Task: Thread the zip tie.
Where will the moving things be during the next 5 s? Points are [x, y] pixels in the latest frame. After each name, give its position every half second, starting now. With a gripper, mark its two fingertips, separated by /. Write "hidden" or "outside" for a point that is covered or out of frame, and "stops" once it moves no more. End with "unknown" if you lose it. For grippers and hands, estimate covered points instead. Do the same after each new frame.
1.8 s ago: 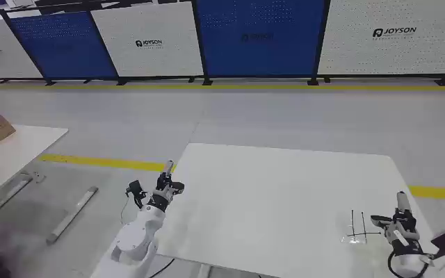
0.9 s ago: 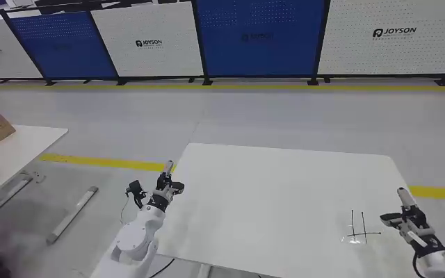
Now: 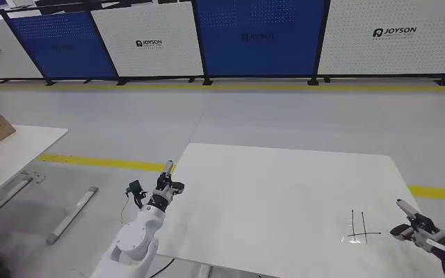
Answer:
robot's right gripper: [399, 200]/[394, 228] [401, 202]/[394, 229] [388, 213]/[389, 235] [387, 212]/[389, 235] [387, 212]/[389, 235] [385, 217]/[387, 234] [381, 218]/[384, 234] [377, 220]/[380, 231] [375, 224]/[378, 232] [375, 228]/[375, 229] [381, 225]/[381, 225]

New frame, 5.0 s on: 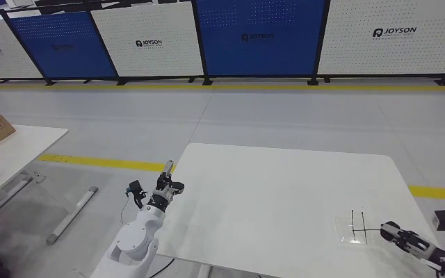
black zip tie: [369, 230] [371, 234] [364, 232] [359, 229] [354, 226] [347, 230] [346, 228] [341, 219] [330, 219] [319, 218] [307, 219]
robot's left gripper: [179, 183]/[170, 159] [179, 183]/[170, 159] [179, 183]/[170, 159] [179, 183]/[170, 159] [179, 183]/[170, 159] [184, 181]/[177, 158] [217, 198]/[222, 175] [224, 205]/[232, 186] [237, 213]/[246, 197] [250, 220]/[261, 207] [261, 223]/[267, 209]
robot's right gripper: [381, 225]/[381, 225] [384, 228]/[384, 229] [378, 223]/[377, 223] [375, 224]/[375, 224] [366, 224]/[366, 224] [362, 226]/[362, 226] [362, 226]/[362, 226] [353, 219]/[353, 219] [342, 221]/[342, 221] [337, 214]/[337, 214] [324, 217]/[324, 217]

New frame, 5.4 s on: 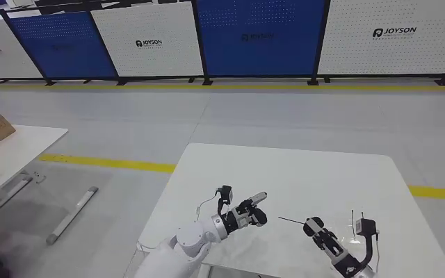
black zip tie: [293, 221] [294, 214] [286, 210] [277, 205] [274, 204] [275, 204] [273, 206] [270, 208] stops
robot's left gripper: [265, 214]/[265, 191] [262, 208]/[259, 184] [260, 204]/[259, 180] [260, 204]/[259, 180] [260, 204]/[259, 180] [260, 204]/[259, 180] [263, 213]/[267, 190] [268, 212]/[267, 186] [268, 212]/[267, 188] [274, 206]/[274, 197] [275, 206]/[275, 204]
robot's right gripper: [306, 219]/[306, 219] [308, 213]/[308, 213] [301, 209]/[301, 210] [290, 203]/[290, 203] [285, 203]/[285, 203] [285, 203]/[285, 203] [285, 203]/[285, 203] [280, 206]/[280, 206] stops

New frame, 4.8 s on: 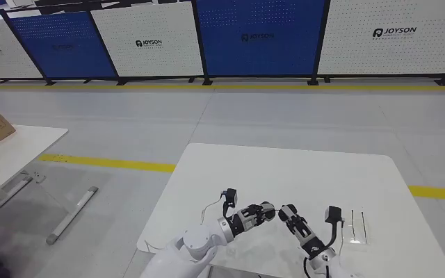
black zip tie: [269, 208] [268, 208] [268, 207] [268, 206] [265, 202] [262, 203] [261, 201] [262, 204] [263, 197] [265, 187] [262, 183]
robot's left gripper: [274, 204]/[274, 204] [275, 209]/[276, 201] [275, 205]/[275, 205] [274, 205]/[275, 203] [272, 201]/[272, 201] [268, 200]/[268, 200] [267, 200]/[267, 199] [268, 202]/[268, 202] [270, 180]/[270, 180] [267, 179]/[267, 179] [266, 175]/[266, 175]
robot's right gripper: [282, 205]/[282, 206] [281, 206]/[281, 206] [280, 206]/[280, 206] [280, 206]/[280, 206] [281, 204]/[282, 207] [321, 204]/[313, 215] [327, 204]/[323, 214] [350, 208]/[343, 217] stops

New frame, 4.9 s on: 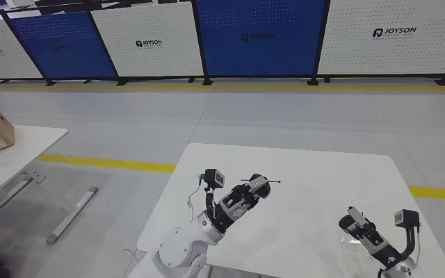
black zip tie: [261, 181] [265, 193] [266, 200] [269, 200] [276, 202] [286, 215] [291, 219] stops
robot's left gripper: [266, 175]/[266, 175] [272, 188]/[272, 188] [273, 197]/[273, 197] [274, 200]/[274, 200] [284, 195]/[284, 195] [293, 211]/[293, 211] [297, 216]/[298, 216] stops
robot's right gripper: [350, 208]/[343, 217] [350, 208]/[343, 217] [350, 208]/[343, 217] [350, 208]/[343, 217] [350, 208]/[343, 217] [350, 208]/[343, 217] [350, 208]/[343, 217] [350, 208]/[343, 217] [350, 200]/[360, 208] [345, 201]/[360, 208] [345, 206]/[388, 205]

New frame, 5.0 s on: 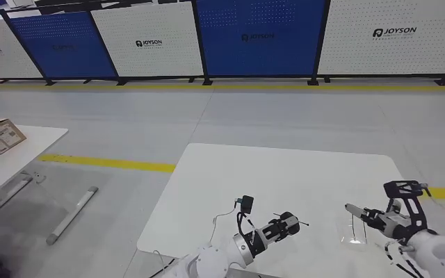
robot's right gripper: [345, 206]/[388, 205] [343, 201]/[385, 201] [339, 216]/[385, 217] [338, 218]/[384, 219] [338, 222]/[386, 226] [344, 220]/[390, 228] [348, 222]/[375, 226] [347, 224]/[370, 228] [347, 224]/[367, 227] stops

